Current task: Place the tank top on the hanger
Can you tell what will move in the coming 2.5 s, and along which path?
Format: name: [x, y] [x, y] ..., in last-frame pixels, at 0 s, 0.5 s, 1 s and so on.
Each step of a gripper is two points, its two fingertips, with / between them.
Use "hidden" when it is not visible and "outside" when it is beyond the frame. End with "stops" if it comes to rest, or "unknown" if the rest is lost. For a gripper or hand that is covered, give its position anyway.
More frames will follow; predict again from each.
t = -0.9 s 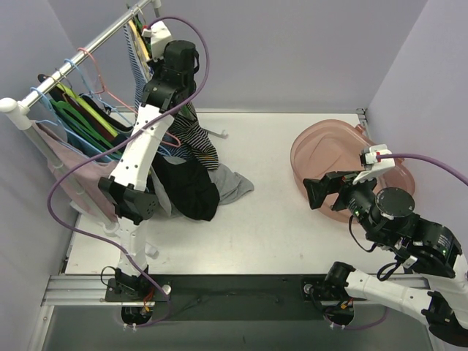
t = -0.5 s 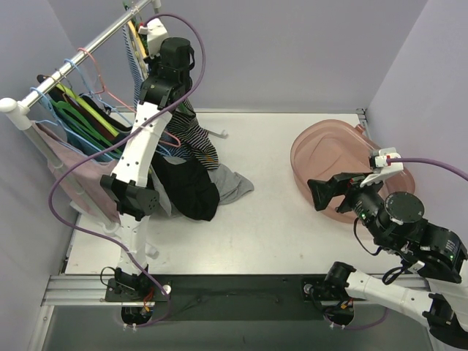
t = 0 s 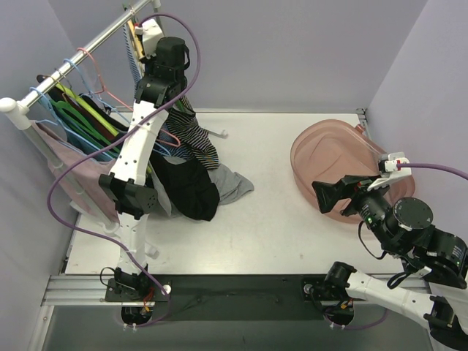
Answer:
robot's left gripper: [156, 67]/[158, 66] [154, 74]/[169, 66] [146, 74]/[173, 59] [158, 96]/[186, 86] [151, 130]/[176, 142] [120, 164]/[148, 186]
robot's right gripper: [314, 182]/[344, 176] [316, 183]/[345, 178] [320, 186]/[348, 181] [331, 190]/[364, 186] [353, 178]/[388, 186] [381, 182]/[417, 195]

